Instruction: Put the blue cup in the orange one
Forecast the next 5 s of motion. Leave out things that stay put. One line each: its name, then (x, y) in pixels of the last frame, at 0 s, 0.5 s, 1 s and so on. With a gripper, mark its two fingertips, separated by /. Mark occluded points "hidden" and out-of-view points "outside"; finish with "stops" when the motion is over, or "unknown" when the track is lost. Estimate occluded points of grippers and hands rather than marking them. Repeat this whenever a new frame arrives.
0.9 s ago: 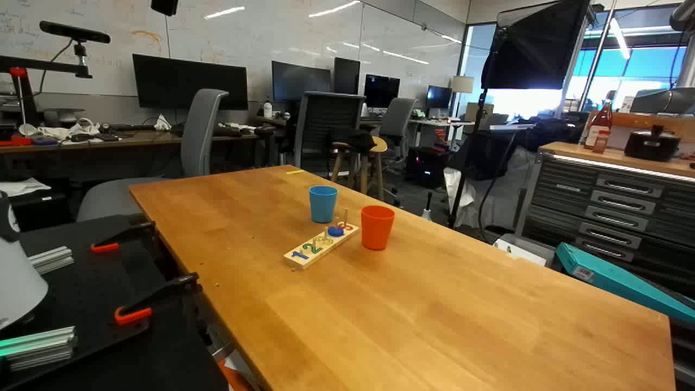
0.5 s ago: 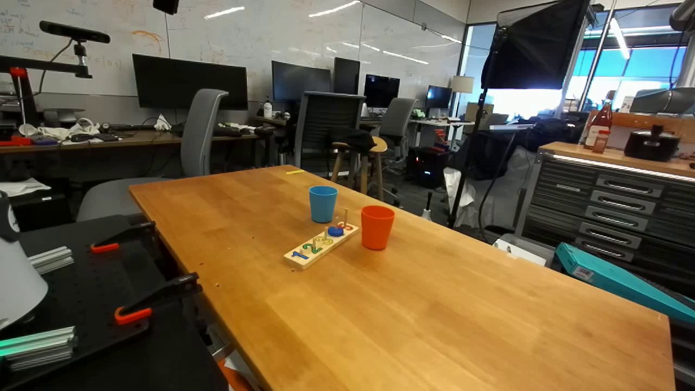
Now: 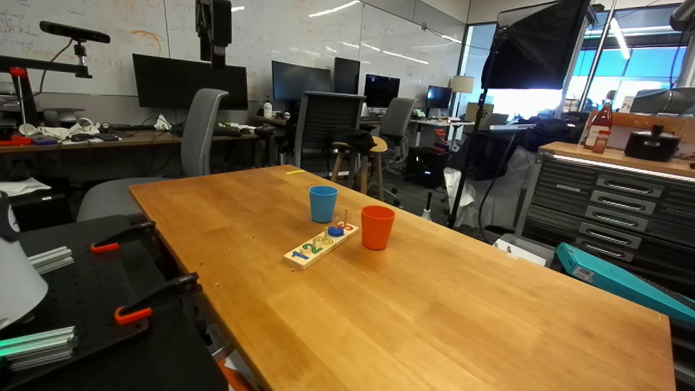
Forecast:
blue plastic cup: (323, 204) (323, 204) (323, 204) (323, 204) (323, 204) (323, 204) (323, 204) (323, 203) (329, 192) (355, 173) (370, 173)
gripper: (219, 70)/(208, 63) (260, 121)/(246, 114) (302, 151)/(288, 145) (309, 171)/(298, 165) (315, 182)/(305, 176) (327, 184)/(317, 179) (326, 197)/(319, 193) (323, 200)/(321, 199) (327, 192)/(326, 192) (352, 169)/(351, 168) (380, 168)/(379, 168)

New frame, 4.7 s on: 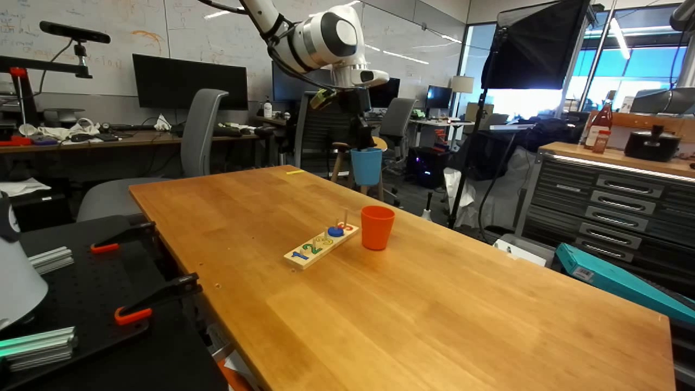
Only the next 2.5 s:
blue plastic cup: (366, 166) (372, 177) (378, 188) (377, 198) (378, 201) (378, 214)
gripper: (365, 164)/(364, 164) (382, 172)/(381, 172) (378, 185)/(377, 185) (377, 190)/(376, 190) (376, 187)/(375, 187) (365, 163)/(358, 160)

